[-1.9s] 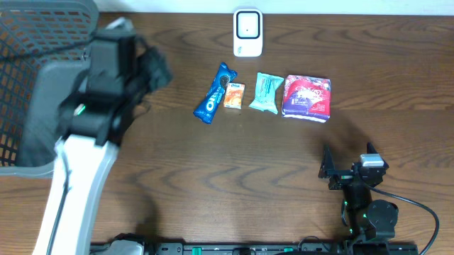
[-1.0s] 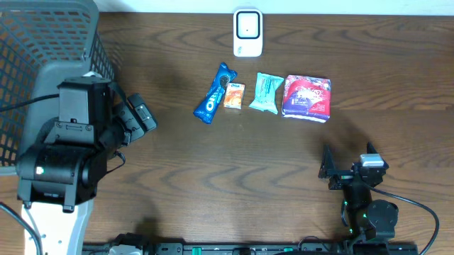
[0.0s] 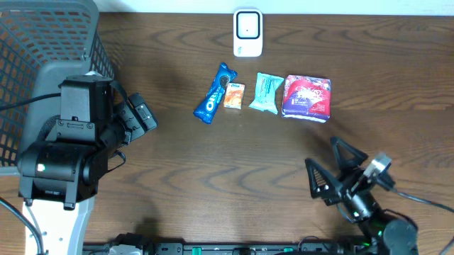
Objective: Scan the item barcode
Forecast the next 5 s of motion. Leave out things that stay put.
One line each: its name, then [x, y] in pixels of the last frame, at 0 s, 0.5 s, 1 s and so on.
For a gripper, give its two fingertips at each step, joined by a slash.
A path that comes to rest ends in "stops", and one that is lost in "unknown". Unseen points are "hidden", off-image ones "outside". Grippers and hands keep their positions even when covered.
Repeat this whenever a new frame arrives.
purple and red packet: [306, 98] [306, 98] [306, 98] [306, 98] [306, 98] [320, 95] [339, 91] [337, 90] [335, 90] [330, 95] [325, 101]
robot's right gripper: [309, 158]/[331, 139] [327, 115]/[365, 114] [317, 96]/[352, 95] [314, 88]/[343, 90] [316, 89]/[331, 93] [319, 96]/[320, 96] [374, 77]/[375, 78] [380, 92]/[381, 92] [320, 93]/[338, 89] [284, 90]/[317, 85] [335, 64]/[372, 69]

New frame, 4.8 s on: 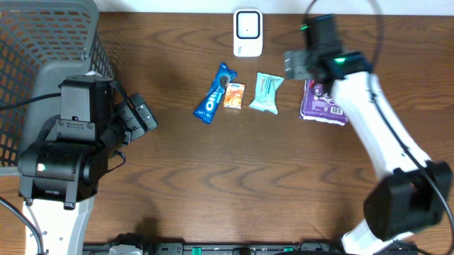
purple and red packet: [325, 101] [325, 101] [325, 101] [325, 101] [327, 99] [355, 86] [376, 95] [356, 102] [350, 106] stops
robot's right gripper: [295, 59]/[332, 58] [362, 83]/[390, 94] [349, 91]/[368, 100] [340, 91]/[356, 98] [339, 104]/[339, 104] [372, 88]/[372, 88] [394, 101]/[396, 102] [319, 101]/[336, 100] [343, 67]/[373, 73] [371, 94]/[390, 104] [360, 103]/[362, 104]

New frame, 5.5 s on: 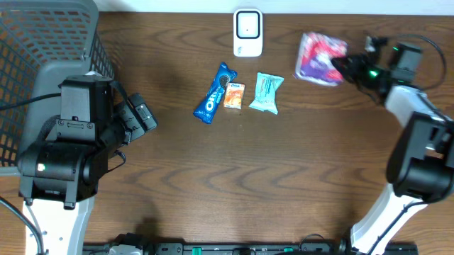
purple and red packet: [321, 59] [268, 24] [267, 13] [294, 23] [380, 49] [445, 115] [452, 148] [452, 149] [452, 149] [452, 149] [452, 140]
robot's right gripper: [329, 57]/[329, 57] [276, 24]/[276, 24] [272, 12]/[273, 12] [282, 22]/[282, 22] [414, 44]/[414, 45] outside outside outside outside outside outside

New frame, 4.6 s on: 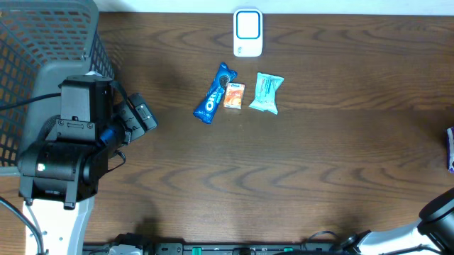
purple and red packet: [452, 149] [453, 138] hidden hidden [450, 107] stops
light teal packet: [267, 93] [267, 93] [267, 93] [267, 93] [267, 93] [268, 94] [274, 100] [290, 95] [305, 91] [301, 96] [301, 96]
robot's right gripper: outside outside [447, 92]/[448, 94] [354, 44]/[366, 51] [265, 70]/[281, 71] [266, 93]/[277, 95] [276, 104]/[276, 104] [307, 101]/[307, 101] [312, 94]/[312, 94] [264, 110]/[278, 102] [281, 103]/[297, 96]

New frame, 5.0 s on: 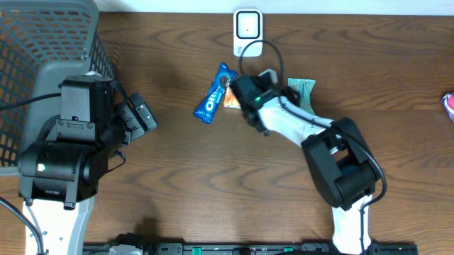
light teal packet: [301, 96] [300, 96] [301, 96] [298, 96] [284, 91] [271, 88] [273, 98] stops
robot's right gripper: [281, 103]/[297, 96] [284, 92]/[301, 88] [290, 93]/[306, 90] [298, 92]/[298, 92] [280, 81]/[280, 81] [264, 81]/[264, 81] [281, 91]/[293, 99] [294, 77]/[294, 77] [273, 95]/[273, 95] [294, 95]/[294, 95] [277, 75]/[277, 75]

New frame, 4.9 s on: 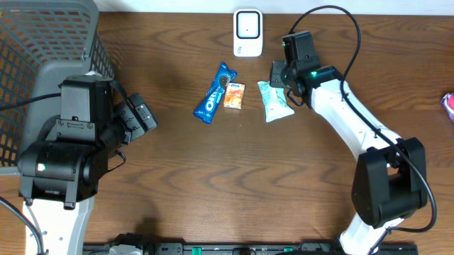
light teal packet: [275, 101] [275, 101] [276, 101] [277, 101] [277, 101] [275, 101] [275, 101] [275, 101] [276, 100] [286, 103] [289, 103]
robot's right gripper: [279, 72]/[279, 72] [271, 89]/[272, 89] [281, 87]/[283, 87] [277, 104]/[278, 105] [278, 106]/[278, 106] [276, 106]/[276, 106] [282, 87]/[295, 89] [272, 96]/[285, 99] [276, 97]/[276, 97] [311, 85]/[311, 85] [296, 88]/[308, 89]

